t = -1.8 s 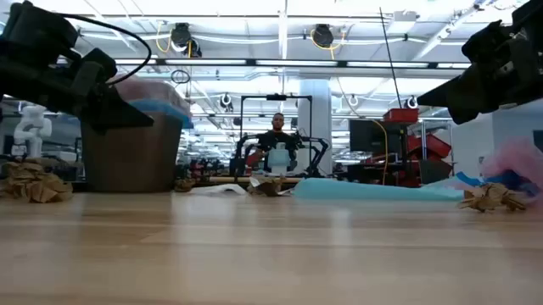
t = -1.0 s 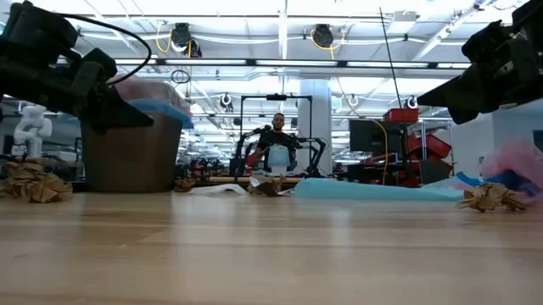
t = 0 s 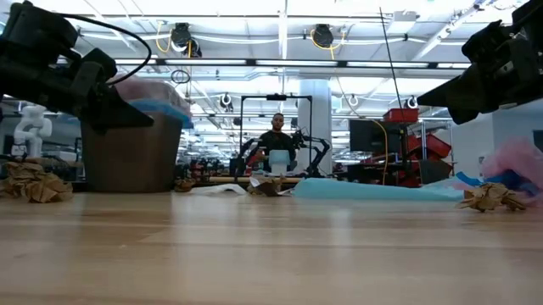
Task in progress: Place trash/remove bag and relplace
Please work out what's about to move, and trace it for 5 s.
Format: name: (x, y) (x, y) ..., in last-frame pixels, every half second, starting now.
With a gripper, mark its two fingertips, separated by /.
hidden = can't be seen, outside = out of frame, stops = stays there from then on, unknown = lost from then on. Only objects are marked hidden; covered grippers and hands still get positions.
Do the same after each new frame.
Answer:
left gripper: (153, 124)/(154, 120) (153, 124)/(154, 120) (153, 124)/(154, 120) (153, 124)/(154, 120) (153, 124)/(154, 120) (156, 114)/(157, 110) (168, 52)/(169, 48) (160, 51)/(161, 48) (101, 120)/(104, 118) (46, 150)/(50, 148) (34, 174)/(44, 172)

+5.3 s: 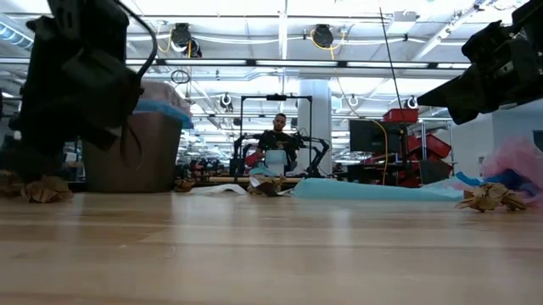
large crumpled brown paper: (20, 181) (64, 164) (159, 50) hidden hidden hidden hidden hidden hidden hidden hidden
left gripper: (19, 191)/(36, 188) (68, 168)/(73, 164) (160, 49)/(164, 47) (159, 70)/(165, 68) (158, 92)/(166, 90) (157, 101)/(169, 100) (158, 97)/(175, 94) (166, 90)/(180, 84) (174, 81)/(183, 78) (181, 73)/(186, 71) (196, 98)/(198, 96)

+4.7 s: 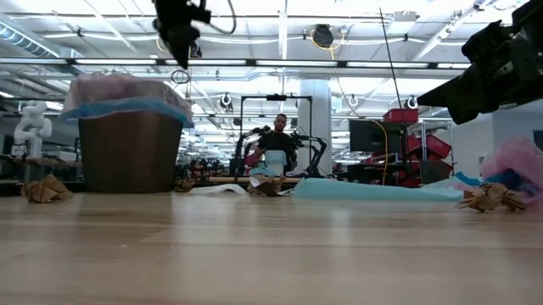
small crumpled brown paper: (184, 185) (184, 185) (184, 185) (184, 185) (184, 185) (184, 185) (184, 185) (184, 185) (184, 185) (187, 184) (201, 177)
left gripper: (184, 69)/(187, 68) (204, 117)/(206, 115) (202, 152)/(204, 150) (190, 171)/(194, 169) (185, 179)/(194, 176) (181, 185)/(193, 181) (183, 186)/(195, 182) (182, 184)/(194, 181) (180, 188)/(189, 185) (180, 191)/(186, 188) (195, 183)/(200, 181)

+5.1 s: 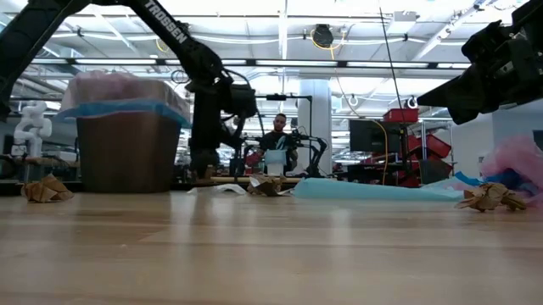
small crumpled brown paper: (204, 174) (233, 107) (179, 59) (164, 71) hidden hidden hidden hidden hidden hidden hidden
crumpled brown paper: (265, 185) (265, 185) (265, 185) (265, 185) (265, 185) (265, 185) (265, 185) (265, 185) (265, 185) (261, 186) (236, 158)
left gripper: (200, 180)/(204, 177) (229, 114)/(235, 110) (175, 70)/(180, 67) (159, 78)/(164, 76) (159, 79)/(162, 77) (166, 79)/(170, 77) (217, 80)/(221, 77) (232, 128)/(238, 125) (247, 175)/(255, 173) (248, 184)/(255, 181) (228, 160)/(233, 157)
right gripper: (417, 103)/(417, 99) (417, 103)/(417, 99) (417, 103)/(417, 99) (417, 102)/(417, 99) (416, 101)/(416, 97) (415, 89)/(415, 86) (414, 60)/(414, 56) (415, 52)/(415, 48) (415, 45)/(415, 40) stops

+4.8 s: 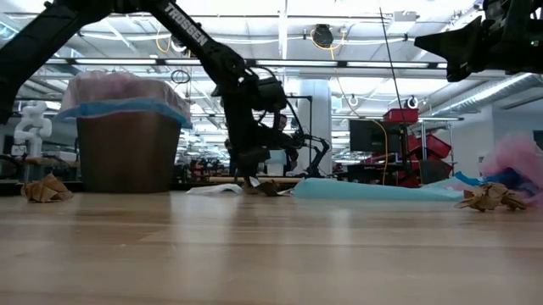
crumpled brown paper: (259, 186) (202, 115) (168, 72) hidden hidden hidden hidden hidden hidden hidden hidden
dark brown wrapper: (271, 188) (271, 188) (271, 188) (271, 188) (271, 188) (271, 188) (271, 188) (271, 188) (269, 187) (236, 126) hidden
left gripper: (249, 189)/(255, 186) (195, 116)/(200, 113) (158, 76)/(164, 74) (149, 86)/(156, 84) (199, 80)/(203, 79) (233, 140)/(237, 138) (254, 174)/(255, 171) (266, 190)/(263, 187) (270, 195)/(269, 192) (235, 128)/(239, 125) (209, 79)/(214, 77)

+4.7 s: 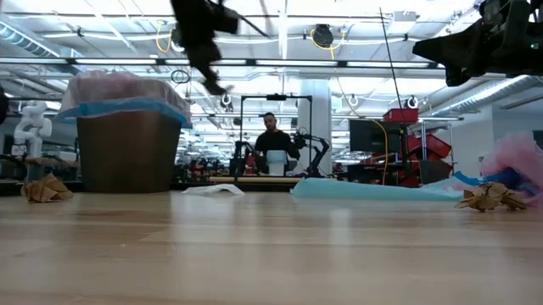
white paper napkin: (214, 190) (214, 190) (214, 190) (214, 190) (214, 190) (215, 190) (219, 177) (213, 103) hidden hidden hidden
left gripper: (213, 84)/(217, 81) (207, 76)/(212, 73) (201, 67)/(206, 66) (194, 59)/(200, 58) (202, 124)/(208, 122) (218, 187)/(220, 183) (218, 179)/(220, 177) (208, 97)/(211, 94) (182, 81)/(186, 78) (151, 81)/(157, 78) (141, 82)/(148, 79)

